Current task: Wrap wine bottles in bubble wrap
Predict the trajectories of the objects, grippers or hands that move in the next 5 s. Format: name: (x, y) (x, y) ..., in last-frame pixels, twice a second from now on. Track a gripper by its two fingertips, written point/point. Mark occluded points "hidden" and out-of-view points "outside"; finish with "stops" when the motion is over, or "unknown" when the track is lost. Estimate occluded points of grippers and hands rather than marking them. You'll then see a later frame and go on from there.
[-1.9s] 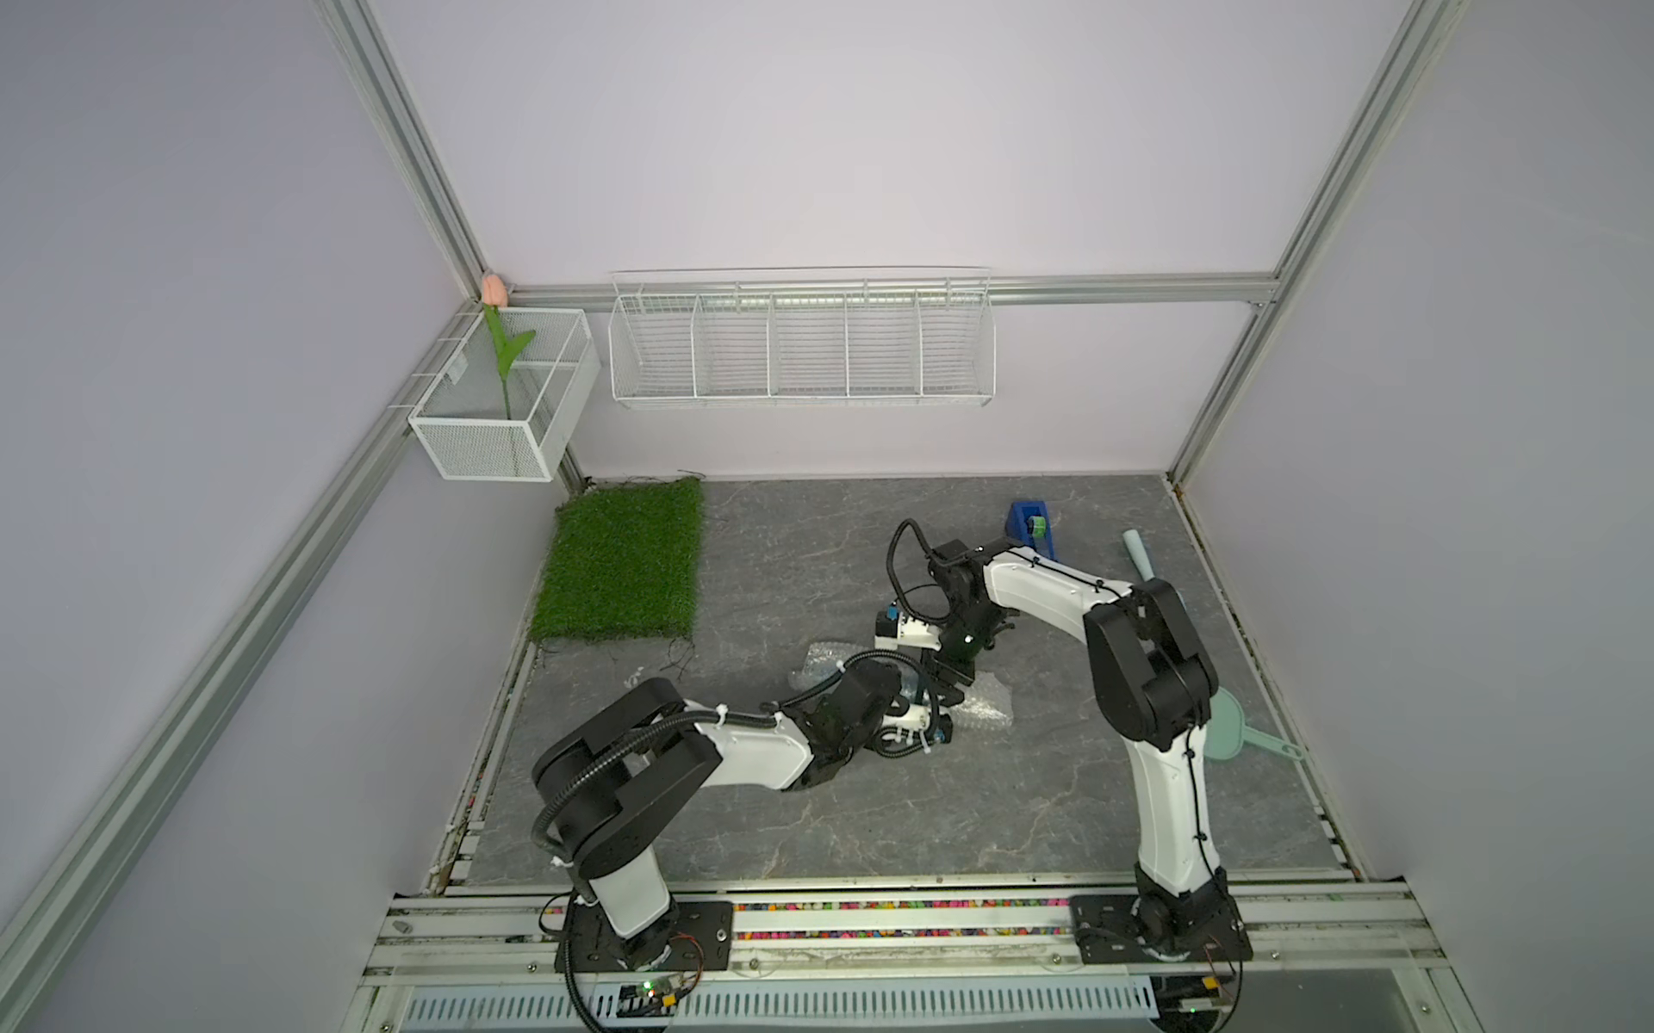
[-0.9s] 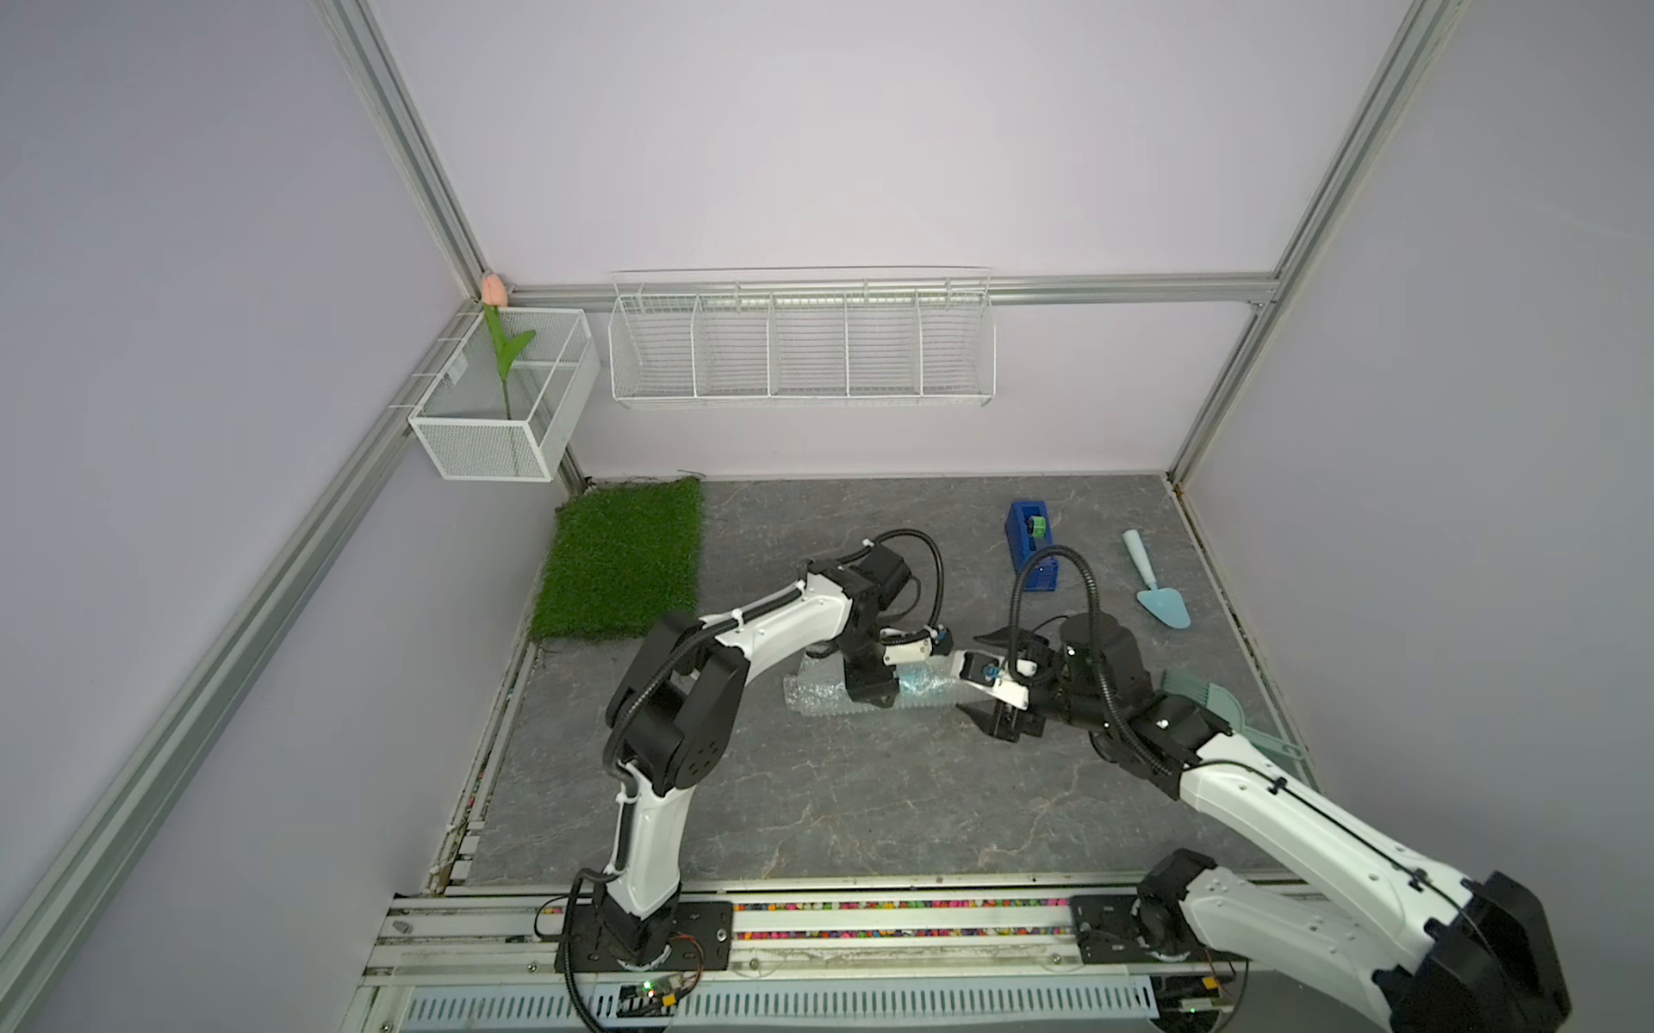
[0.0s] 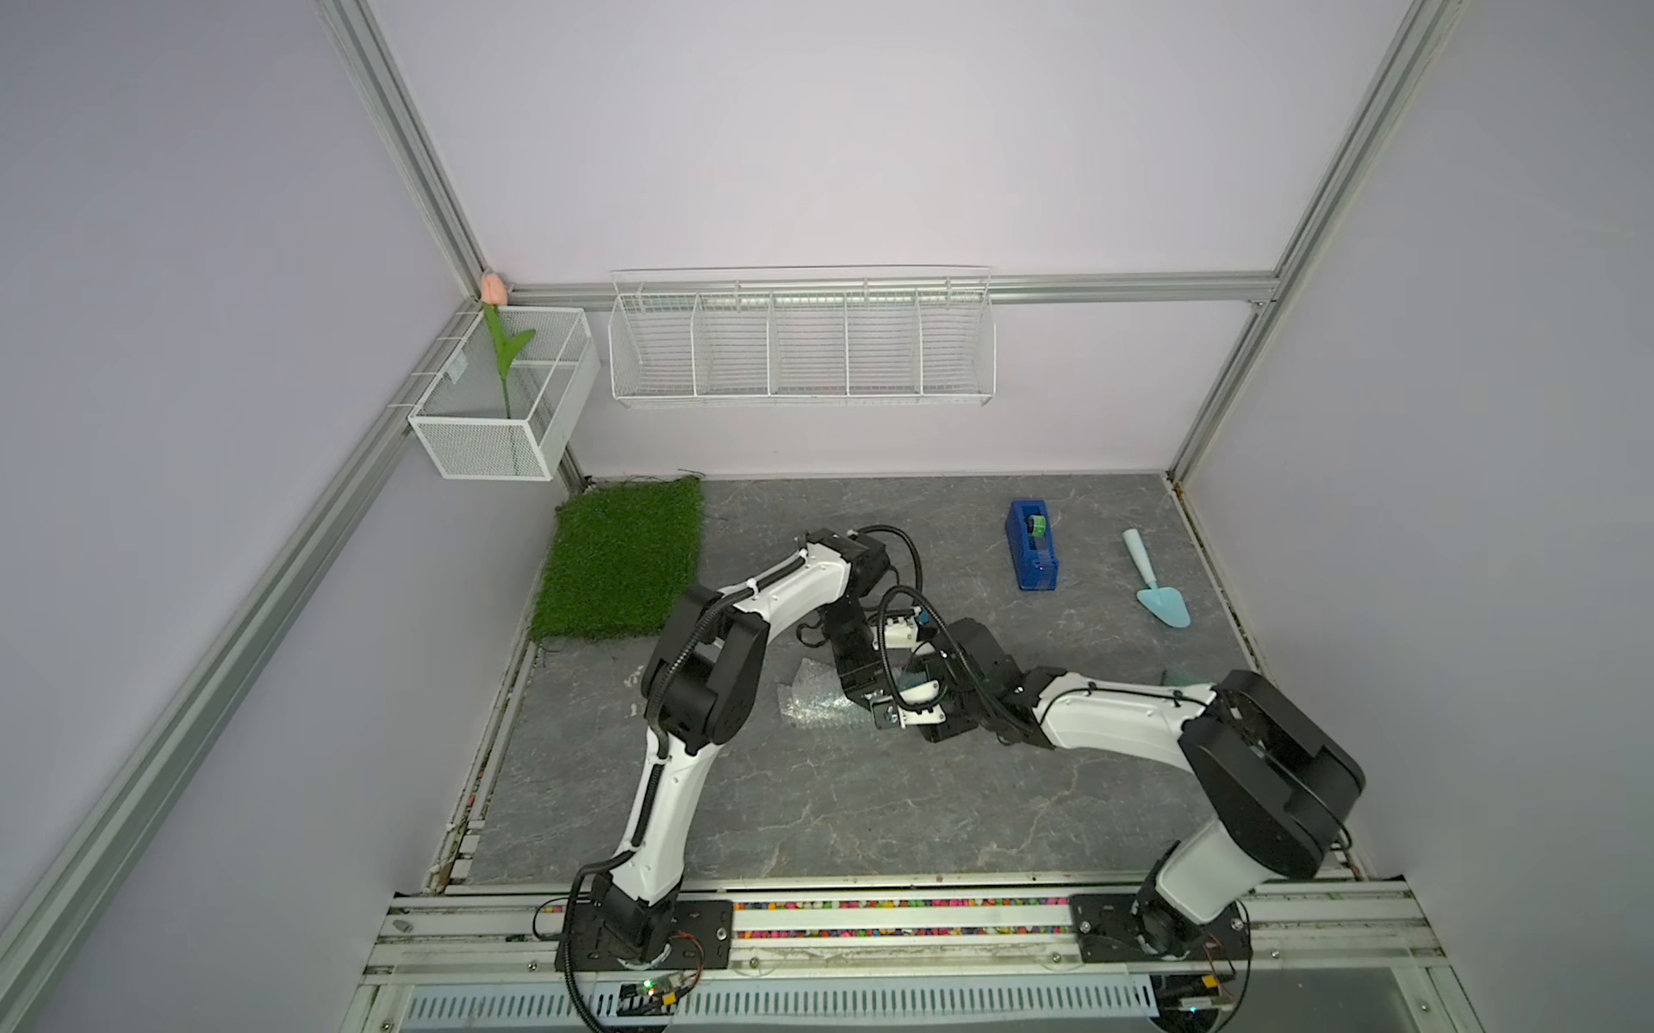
robot's left gripper: (876, 686)/(884, 716) (853, 656)/(870, 704) (739, 589)/(779, 642) (862, 645)/(864, 710) (908, 666)/(899, 718) (897, 670)/(896, 709) (879, 668)/(889, 707) (855, 667)/(875, 699) (843, 666)/(865, 696) stops
robot's right gripper: (916, 714)/(907, 669) (915, 712)/(907, 675) (919, 711)/(913, 678) (929, 715)/(924, 689) (939, 718)/(935, 694) (944, 685)/(951, 642) (1080, 565)/(1123, 580) (1047, 563)/(1074, 588) (1027, 564)/(1051, 588) (1020, 572)/(1044, 596) (1013, 569)/(1036, 593)

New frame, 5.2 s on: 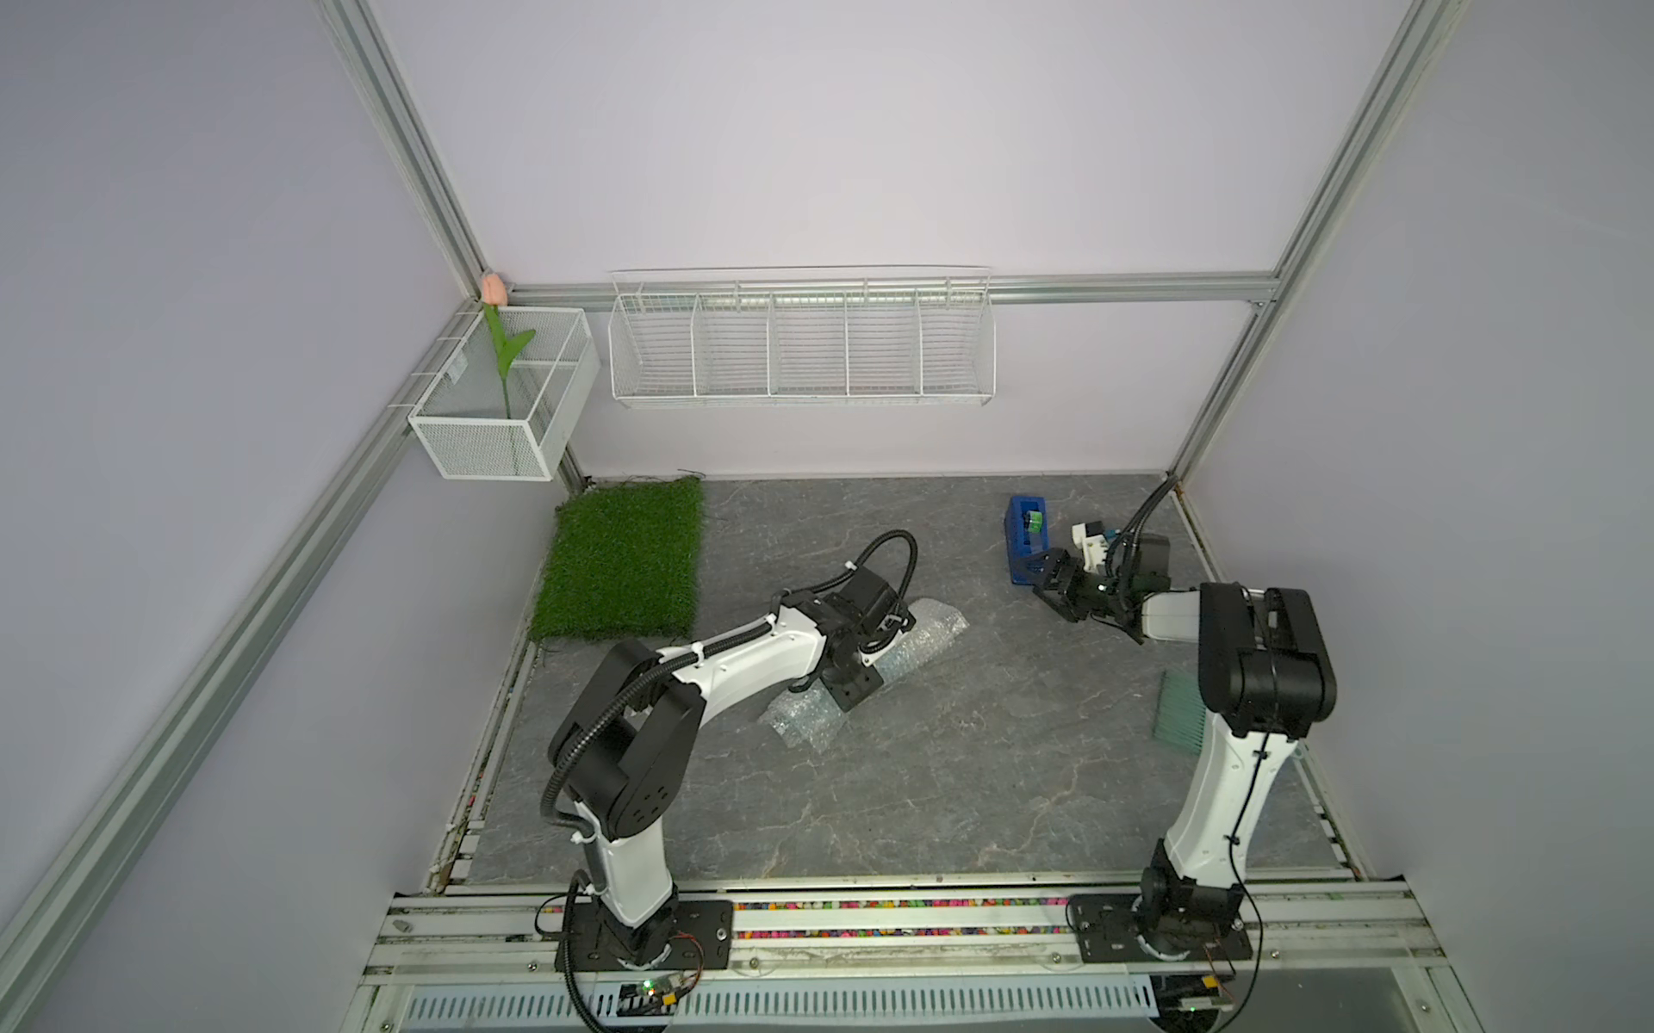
robot's right gripper: (1014, 564)/(1034, 589) (1018, 571)/(1031, 590) (1023, 571)/(1034, 588) (1022, 566)/(1031, 583) (1025, 565)/(1033, 581) (1028, 570)/(1034, 582) (1033, 569)/(1035, 575) (1034, 572)/(1035, 574) (1039, 577)/(1041, 578) (1051, 612)/(1053, 613) (963, 640)/(964, 640)

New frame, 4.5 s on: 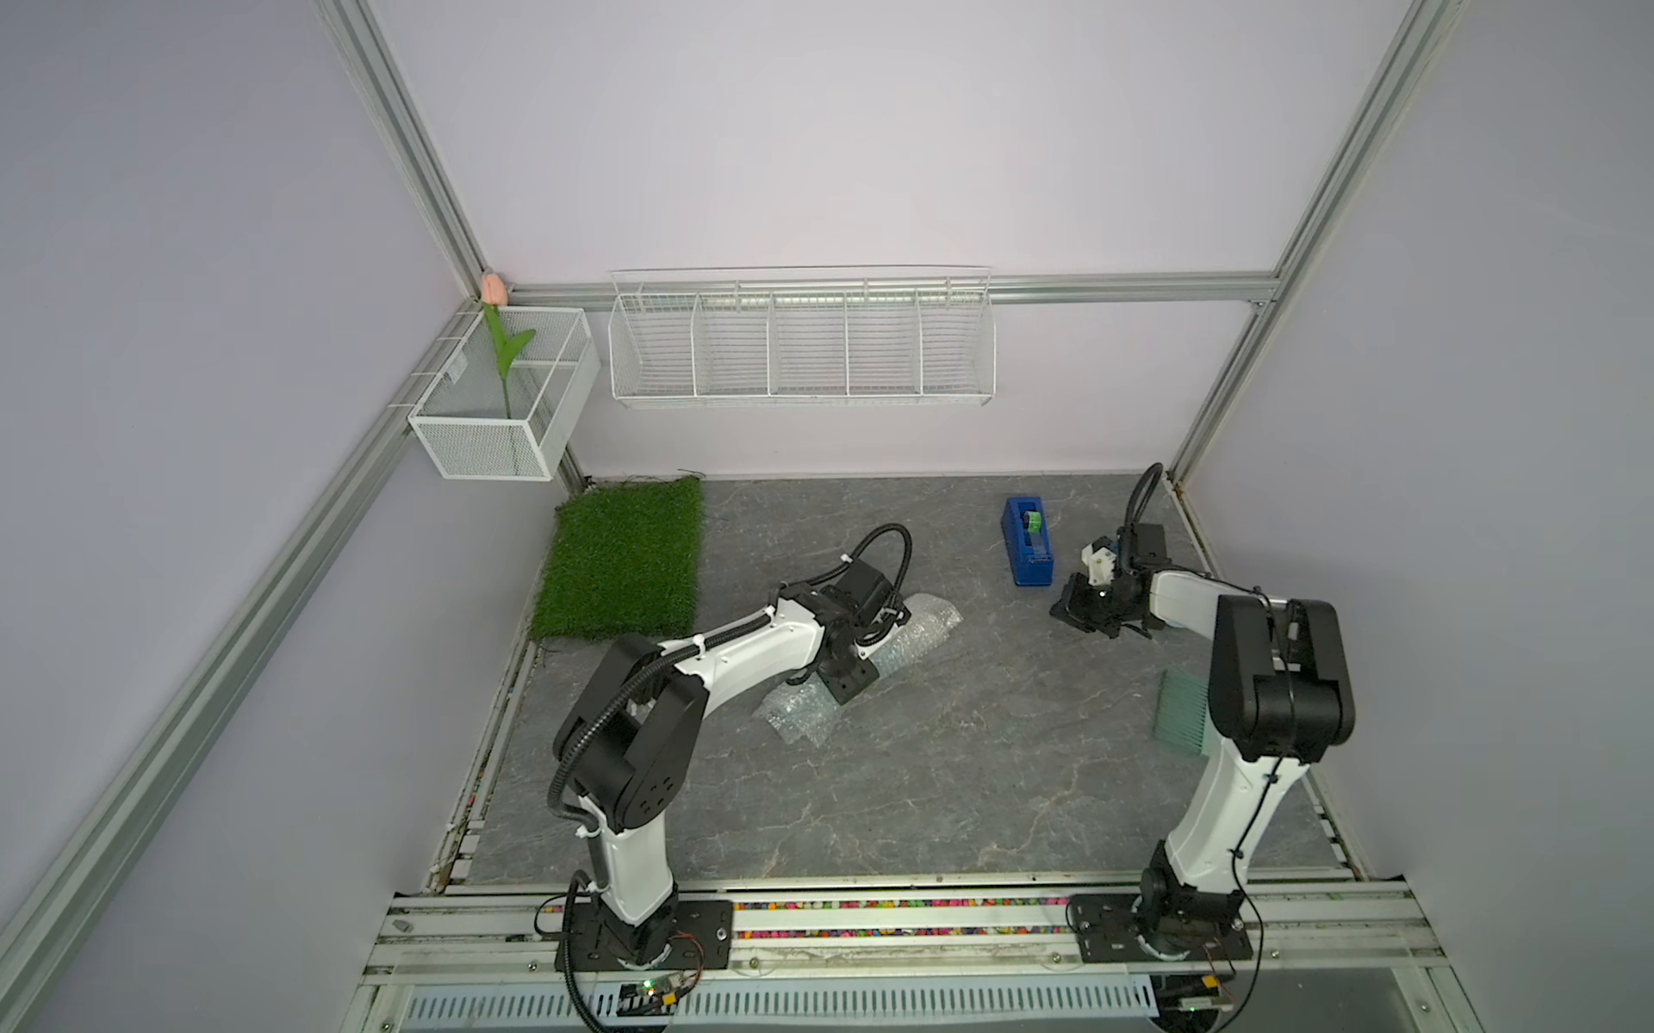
robot's right gripper: (1051, 612)/(1053, 613) (963, 640)/(964, 640) (908, 671)/(909, 671) (903, 678)/(903, 678) (909, 679)/(910, 679) (905, 678)/(907, 679) (902, 673)/(917, 678) (924, 671)/(926, 671) (887, 661)/(887, 662) (905, 662)/(905, 663) (902, 671)/(903, 671)

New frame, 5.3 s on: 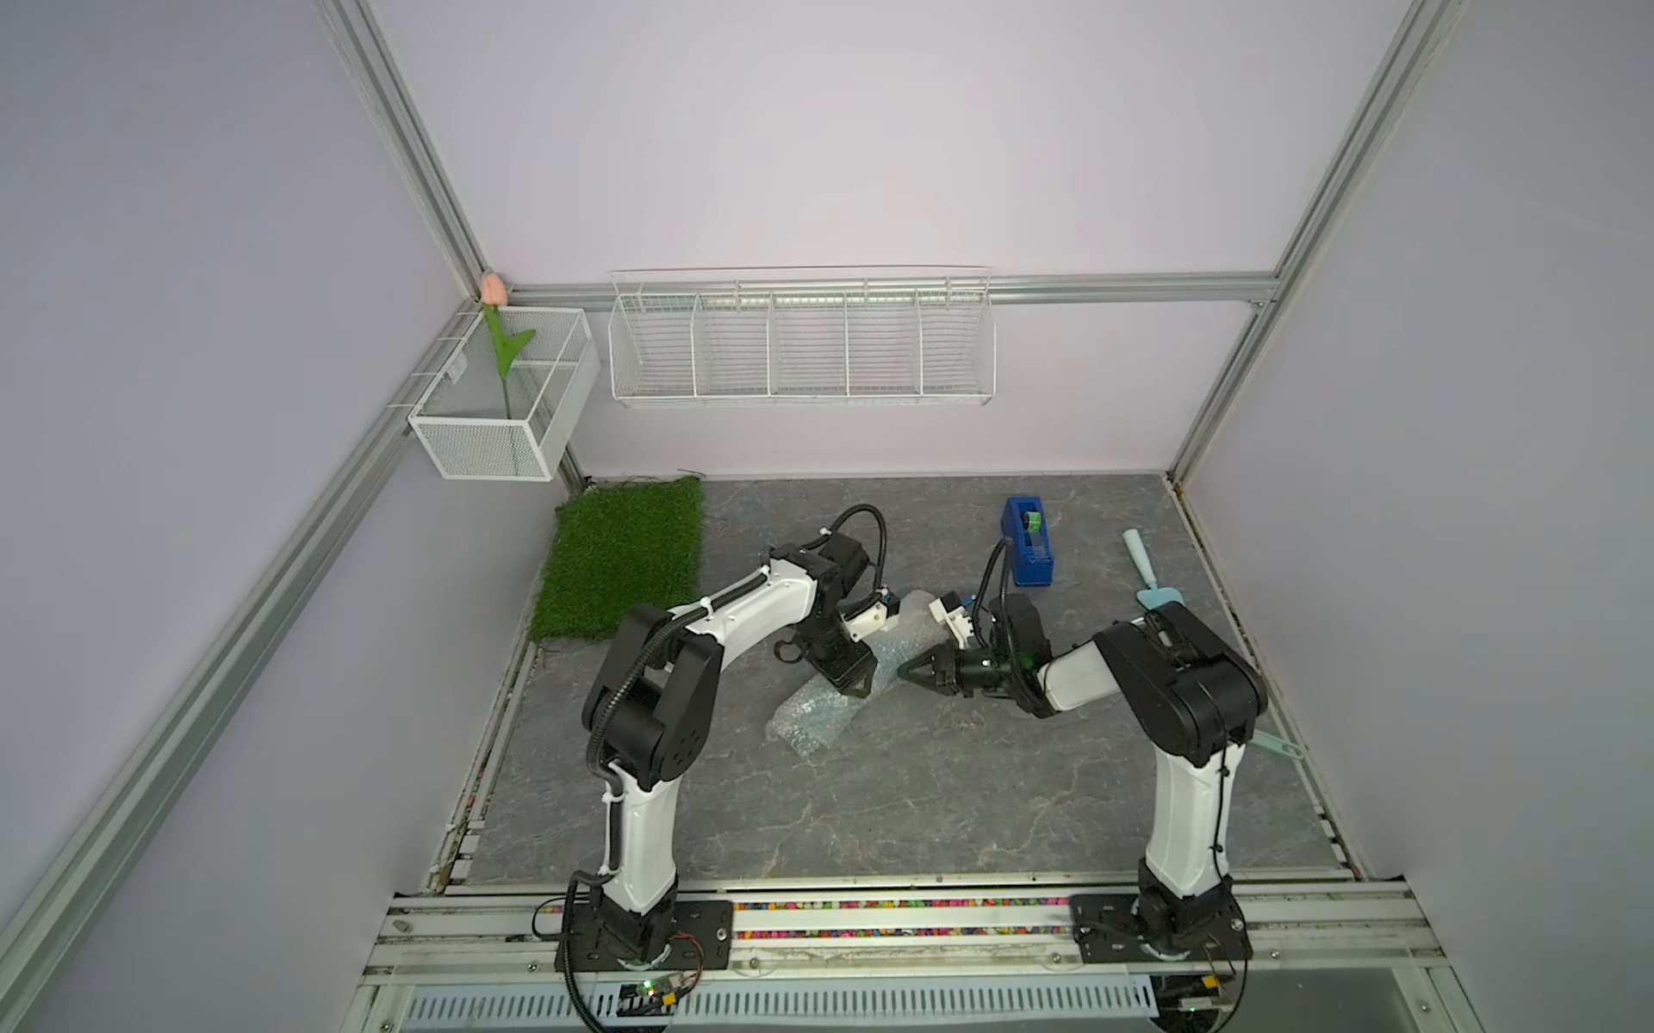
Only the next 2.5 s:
robot's left gripper: (842, 675)/(865, 697) (843, 674)/(866, 696) (840, 613)/(888, 653) (631, 610)/(703, 605) (604, 636)/(669, 617) (602, 627)/(666, 607)
robot's right gripper: (897, 671)/(898, 672) (918, 668)/(928, 670) (1026, 624)/(1075, 626) (1086, 632)/(1142, 639) (1076, 619)/(1130, 620) (1077, 612)/(1131, 613)

